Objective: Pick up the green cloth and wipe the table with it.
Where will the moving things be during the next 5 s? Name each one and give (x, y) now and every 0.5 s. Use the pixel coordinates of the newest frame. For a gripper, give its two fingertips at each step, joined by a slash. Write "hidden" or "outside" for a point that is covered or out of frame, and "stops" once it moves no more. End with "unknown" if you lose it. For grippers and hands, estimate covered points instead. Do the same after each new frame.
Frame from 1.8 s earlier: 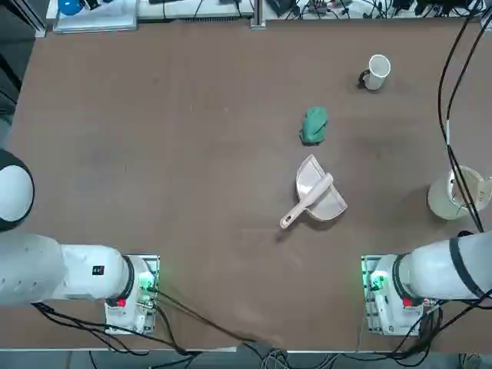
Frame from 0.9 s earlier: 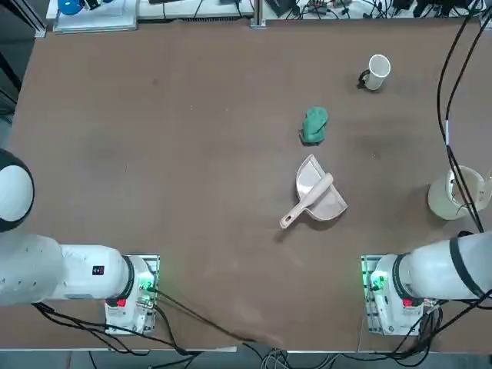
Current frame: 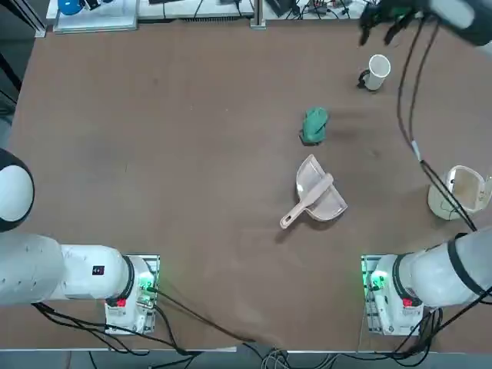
green cloth: (314, 126) (314, 126) (314, 126) (314, 126) (314, 126) (314, 127) (321, 125) (350, 117) (377, 124) (381, 145) (378, 156)
right gripper: (361, 45)/(386, 44) (336, 71)/(357, 73) (310, 98)/(329, 103) (306, 106)/(324, 111) (304, 114)/(321, 118) (310, 118)/(318, 120) (323, 113)/(328, 115) (355, 100)/(360, 101) (382, 107)/(387, 107) (387, 130)/(392, 131) (381, 146)/(386, 148)

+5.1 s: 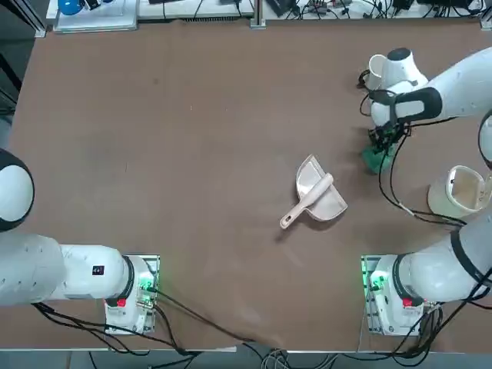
green cloth: (377, 158) (359, 160) (356, 160) (383, 161) (393, 163) (367, 161) (361, 145) (352, 119) (338, 106) (325, 111) (319, 118)
right gripper: (380, 149)/(384, 151) (359, 151)/(364, 153) (354, 151)/(359, 153) (384, 151)/(389, 153) (392, 153)/(397, 155) (367, 149)/(371, 151) (357, 131)/(361, 131) (352, 105)/(357, 105) (340, 92)/(344, 93) (325, 94)/(332, 95) (316, 98)/(328, 97)

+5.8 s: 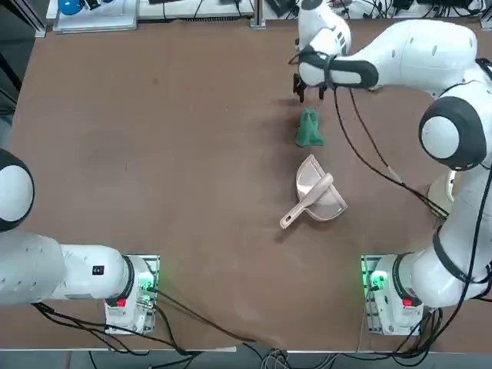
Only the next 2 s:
right gripper: (301, 103)/(321, 101) (330, 72)/(352, 67) (357, 45)/(381, 39) (382, 32)/(407, 27) (404, 24)/(429, 21)

